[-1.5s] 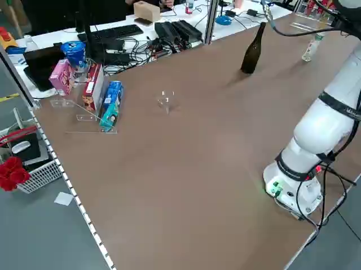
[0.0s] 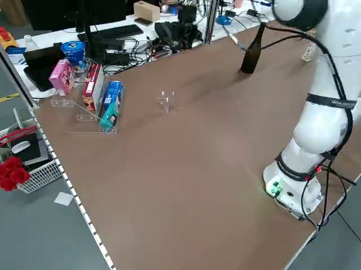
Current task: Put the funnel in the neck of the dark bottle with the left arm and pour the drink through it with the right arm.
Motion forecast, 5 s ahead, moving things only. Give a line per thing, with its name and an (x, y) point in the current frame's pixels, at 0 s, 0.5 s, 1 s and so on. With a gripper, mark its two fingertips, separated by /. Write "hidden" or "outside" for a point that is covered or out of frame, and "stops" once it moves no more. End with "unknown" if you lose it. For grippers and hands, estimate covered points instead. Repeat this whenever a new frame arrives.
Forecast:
clear plastic funnel: (166, 101) (166, 101) (166, 101) (166, 100) (165, 99) (178, 76) (190, 53) hidden hidden hidden (272, 8)
left gripper: (179, 48)/(190, 48) (165, 69)/(177, 69) (151, 91)/(163, 91) (154, 92)/(162, 92) (157, 93)/(162, 93) (169, 72)/(172, 71) (180, 50)/(183, 49) outside outside outside (262, 5)/(264, 5)
right gripper: outside outside outside outside outside outside outside outside (315, 36)/(327, 40) (313, 39)/(324, 43) (309, 43)/(321, 47)

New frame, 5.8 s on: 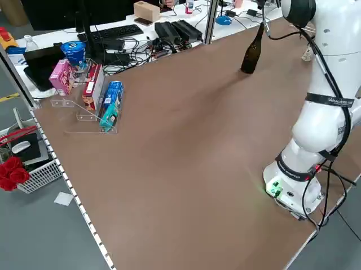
small clear drink bottle: (312, 48) (312, 48) (312, 48) (312, 48) (312, 48) (311, 44) (311, 38) hidden hidden hidden hidden
left gripper: (259, 8)/(261, 8) (260, 9)/(262, 9) (260, 10)/(262, 10) (260, 11)/(263, 11) (260, 12)/(263, 11) (259, 11)/(265, 10) (259, 9)/(268, 6) (252, 11)/(263, 10) (244, 14)/(256, 17) (242, 17)/(254, 21) (248, 20)/(259, 23)
right gripper: (308, 44)/(319, 49) (308, 45)/(319, 49) (307, 45)/(318, 49) (308, 45)/(317, 49) (308, 45)/(317, 49) (308, 42)/(316, 46) (307, 36)/(315, 40) outside outside outside outside

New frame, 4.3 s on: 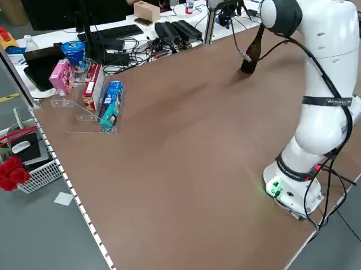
left gripper: (239, 16)/(252, 20) (245, 19)/(257, 22) (252, 22)/(262, 24) (253, 29)/(266, 29) (254, 33)/(266, 32) (254, 35)/(267, 34) (254, 36)/(266, 36) (255, 36)/(265, 37) stops

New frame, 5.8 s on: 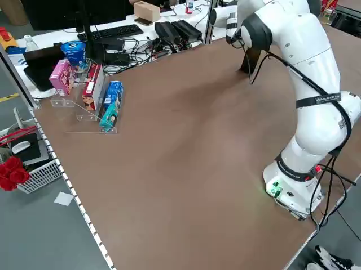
left gripper: (256, 36)/(262, 37) (256, 36)/(262, 37) (256, 36)/(262, 37) (256, 36)/(262, 37) (256, 36)/(262, 37) (256, 36)/(262, 37) (255, 36)/(264, 37) (253, 35)/(265, 36) (248, 32)/(262, 30) (226, 30)/(248, 20) outside

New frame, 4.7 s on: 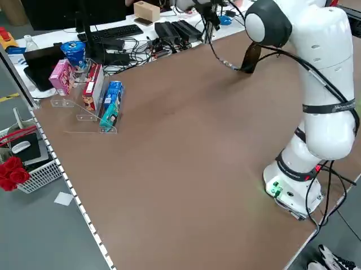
small clear drink bottle: hidden hidden (315, 33) (314, 38) (313, 43) (313, 46) stops
right gripper: outside outside (310, 32)/(319, 36) (310, 36)/(318, 41) (309, 41)/(317, 45) (308, 44)/(317, 48) (307, 45)/(318, 49) (307, 46)/(319, 50) (309, 45)/(321, 49) (313, 43)/(324, 48) outside

